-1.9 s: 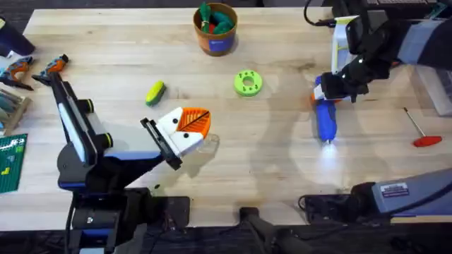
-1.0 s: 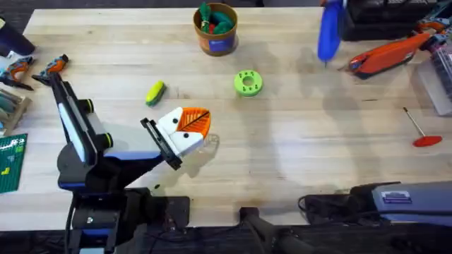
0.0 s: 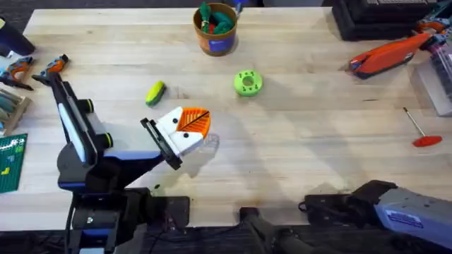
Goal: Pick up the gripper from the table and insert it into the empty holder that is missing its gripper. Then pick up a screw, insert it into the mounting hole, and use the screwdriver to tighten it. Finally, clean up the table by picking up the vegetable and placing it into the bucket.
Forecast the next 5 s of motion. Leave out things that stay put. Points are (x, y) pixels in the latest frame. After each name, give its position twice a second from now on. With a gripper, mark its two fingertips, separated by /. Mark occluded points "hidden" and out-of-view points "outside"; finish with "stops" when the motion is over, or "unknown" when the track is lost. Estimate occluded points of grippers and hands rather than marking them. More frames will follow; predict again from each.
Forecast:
blue electric screwdriver: (239, 6) (205, 13) (177, 33) (163, 48) (160, 53) (159, 53) (157, 55) (156, 56) (155, 58) stops
robot's right gripper: outside outside outside (140, 29)/(140, 29) (141, 40)/(141, 40) (141, 41)/(141, 41) (138, 45)/(138, 45) (138, 47)/(138, 47) (138, 47)/(138, 47) (136, 50)/(136, 50) (136, 52)/(136, 52)

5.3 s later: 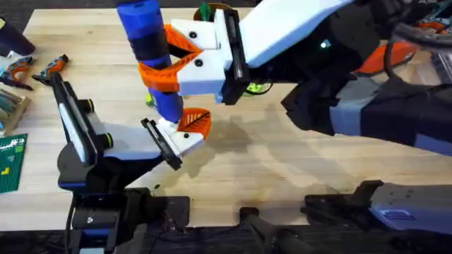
blue electric screwdriver: (153, 61) (137, 25) (196, 22) (294, 44) (313, 75) (310, 83) stops
robot's left gripper: (211, 114)/(211, 114) (211, 114)/(211, 114) (211, 114)/(211, 114) (211, 114)/(211, 114) (211, 114)/(211, 114) (200, 101)/(222, 127) (186, 91)/(216, 116) (150, 54)/(189, 67) (119, 41)/(162, 47) (132, 70)/(163, 80) (141, 87)/(168, 95)
robot's right gripper: (136, 52)/(136, 52) outside outside (287, 32)/(287, 32) (299, 74)/(299, 74) (297, 91)/(302, 67) (307, 59)/(340, 42) (324, 45)/(367, 41) (312, 100)/(349, 96) stops

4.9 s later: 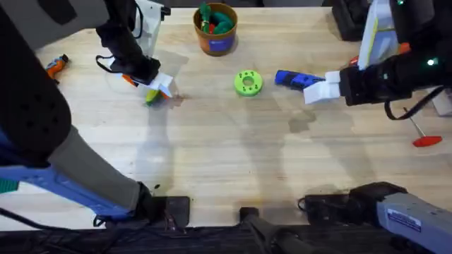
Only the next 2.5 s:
yellow and green toy corn: (155, 93) (152, 93) (152, 56) hidden (212, 20) (212, 21)
robot's left gripper: (140, 85)/(167, 94) (154, 90)/(155, 91) (155, 69)/(155, 69) outside (210, 14)/(225, 18) outside

